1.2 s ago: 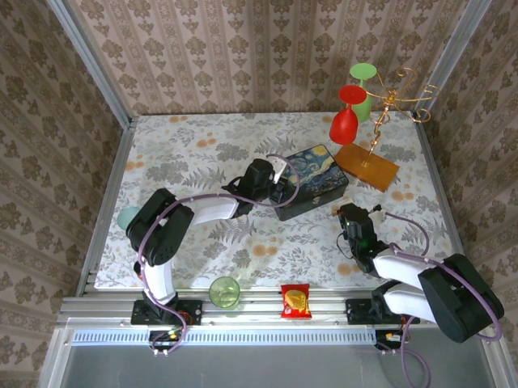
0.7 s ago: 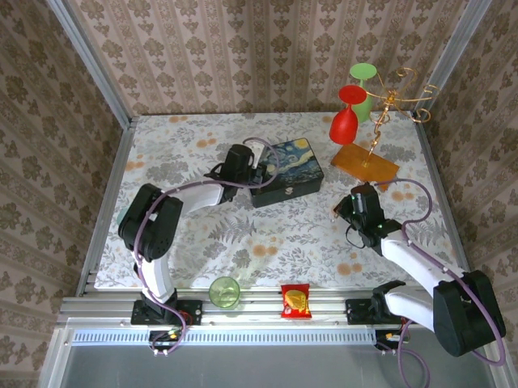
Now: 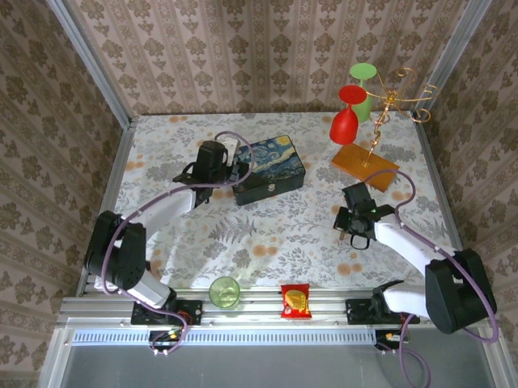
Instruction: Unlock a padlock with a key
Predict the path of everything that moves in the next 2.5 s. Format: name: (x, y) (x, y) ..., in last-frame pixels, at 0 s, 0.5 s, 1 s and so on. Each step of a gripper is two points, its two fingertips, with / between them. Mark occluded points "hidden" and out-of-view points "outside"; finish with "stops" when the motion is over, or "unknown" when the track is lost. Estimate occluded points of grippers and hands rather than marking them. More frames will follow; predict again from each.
brass padlock with key: (342, 228) (331, 231) stops
robot's left gripper: (231, 160)/(246, 163) (225, 175)/(241, 177) (225, 198)/(251, 203) (217, 186)/(240, 186) (173, 170)/(204, 169) (152, 190)/(181, 188)
robot's right gripper: (343, 223)/(343, 223) (329, 224)/(331, 224) (322, 214)/(337, 217) (341, 193)/(362, 201) (359, 193)/(385, 197) (355, 182)/(380, 185)

